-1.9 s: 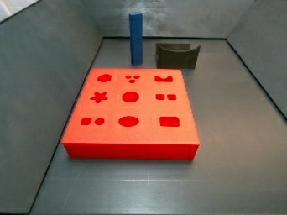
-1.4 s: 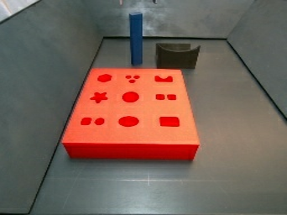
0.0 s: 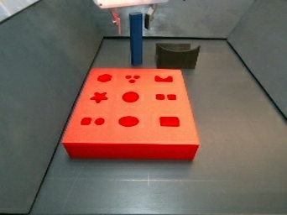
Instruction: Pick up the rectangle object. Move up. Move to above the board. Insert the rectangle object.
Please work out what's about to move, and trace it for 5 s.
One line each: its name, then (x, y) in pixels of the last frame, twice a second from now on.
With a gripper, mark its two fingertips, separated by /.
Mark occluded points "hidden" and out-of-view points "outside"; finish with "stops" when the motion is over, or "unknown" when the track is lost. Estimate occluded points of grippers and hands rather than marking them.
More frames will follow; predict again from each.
blue rectangular peg: (136, 39) (136, 38) (136, 38) (136, 38) (137, 38) (137, 26) (142, 16) (148, 8) (142, 5) (135, 5) (137, 7)
gripper: (147, 30)/(122, 34) (147, 31)/(122, 34) (141, 32)/(129, 33) (143, 30)/(132, 32) (144, 31)/(133, 33) (145, 15)/(133, 17) outside outside outside outside outside

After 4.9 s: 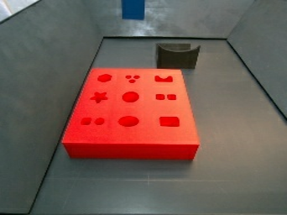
blue rectangular peg: (133, 5) (151, 13) (167, 22) (182, 32) (188, 45) (185, 62) (183, 72) (182, 73) (181, 72) (179, 74) (177, 78)
gripper: outside outside outside (207, 6)/(177, 4) (206, 40)/(179, 39) (202, 54)/(175, 54) (199, 63)/(173, 63) (198, 64)/(173, 65) (196, 65)/(170, 66) (195, 66)/(169, 66) (193, 70)/(168, 71)

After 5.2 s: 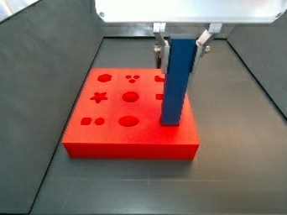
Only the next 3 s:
blue rectangular peg: (176, 79) (175, 81) (173, 85) (175, 90) (180, 95) (181, 101) (183, 106)
red board with shaped holes: (131, 114) (131, 114) (130, 114) (130, 116) (133, 118) (135, 118) (138, 118)
gripper: (192, 71)/(167, 71) (190, 73)/(166, 73) (188, 76)/(164, 76) (188, 81)/(164, 82) (196, 86)/(173, 87) (193, 93)/(171, 95) (195, 100)/(173, 103)

